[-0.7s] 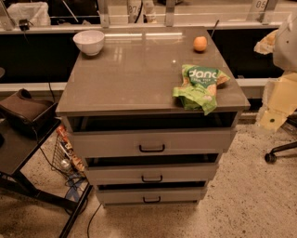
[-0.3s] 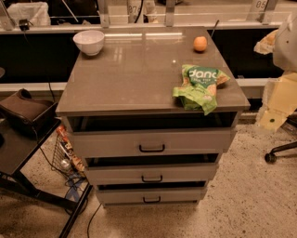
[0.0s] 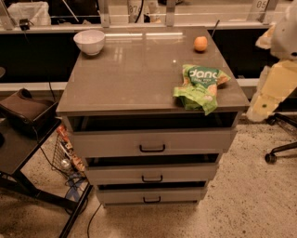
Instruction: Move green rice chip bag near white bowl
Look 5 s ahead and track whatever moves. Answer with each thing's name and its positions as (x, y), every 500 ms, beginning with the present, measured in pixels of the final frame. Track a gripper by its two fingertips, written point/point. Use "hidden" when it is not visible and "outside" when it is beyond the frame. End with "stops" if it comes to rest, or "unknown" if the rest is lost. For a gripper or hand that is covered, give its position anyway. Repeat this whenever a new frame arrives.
green rice chip bag: (200, 88) (200, 88) (200, 88) (200, 88) (200, 88) (200, 88) (200, 88) (200, 88) (203, 88) (207, 88) (209, 87)
robot gripper: (253, 119)/(257, 44) (243, 92)/(277, 49) (236, 78)/(288, 56) (229, 74)/(290, 63) (220, 73)/(283, 67) (204, 66)/(267, 71) (192, 64)/(252, 76) (181, 80)/(237, 91) (182, 87)/(231, 96) (190, 89)/(228, 94) (193, 88)/(226, 93)

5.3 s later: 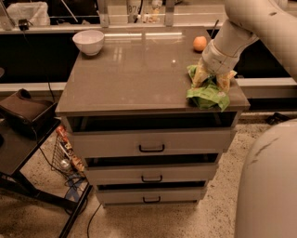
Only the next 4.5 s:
green rice chip bag: (210, 86) (197, 46) (187, 23) (178, 12) (158, 8) (141, 8) (139, 14) (138, 20) (135, 23) (144, 36)
robot gripper: (195, 87)/(225, 92) (186, 47)/(212, 50) (179, 22)/(203, 23) (170, 8)/(194, 8) outside outside outside (131, 16)/(148, 20) (129, 15)/(148, 20) (122, 9)/(159, 23)

